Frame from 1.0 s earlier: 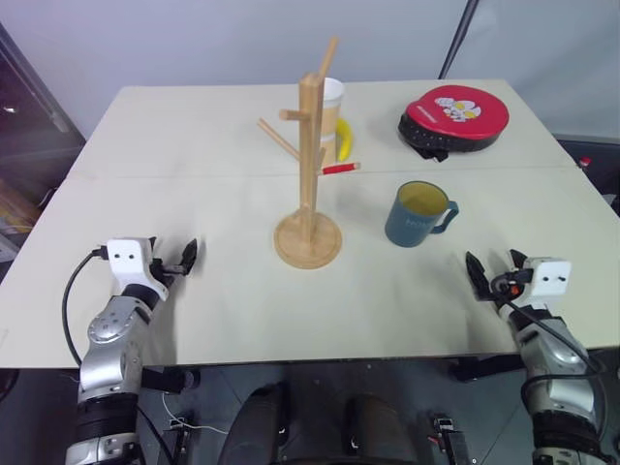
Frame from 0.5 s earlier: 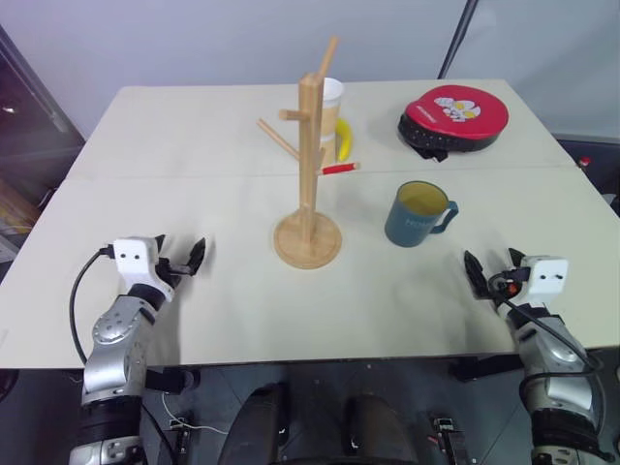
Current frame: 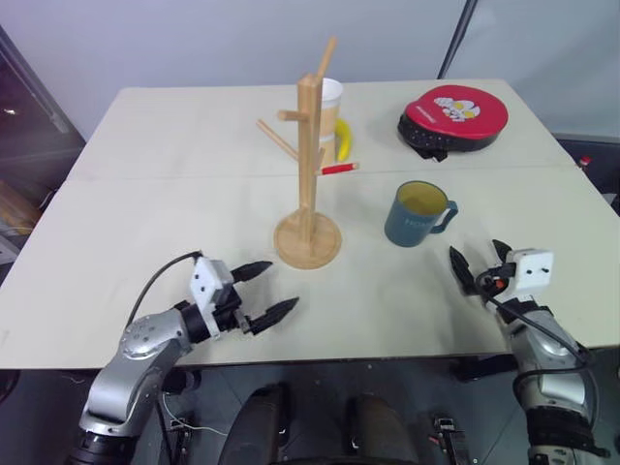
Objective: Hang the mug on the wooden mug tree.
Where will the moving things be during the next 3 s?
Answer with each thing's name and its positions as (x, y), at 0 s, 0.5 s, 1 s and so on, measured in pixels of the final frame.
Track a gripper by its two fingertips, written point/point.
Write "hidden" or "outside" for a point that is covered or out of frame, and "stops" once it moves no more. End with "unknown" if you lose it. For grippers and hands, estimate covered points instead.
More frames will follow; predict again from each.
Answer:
blue mug with yellow interior: (419, 214) (419, 214) (419, 214) (406, 215) (377, 221) (355, 200) (341, 203)
left gripper: (273, 263)/(299, 297) (296, 261)/(320, 302) (298, 258)/(322, 299) (297, 255)/(322, 296) (298, 251)/(323, 293) (273, 214)/(302, 252) (271, 207)/(301, 245)
right gripper: (449, 246)/(492, 239) (438, 225)/(480, 218) (435, 221)/(463, 214) (427, 212)/(436, 206) (402, 196)/(406, 186) (375, 170)/(379, 160) (357, 171)/(360, 163)

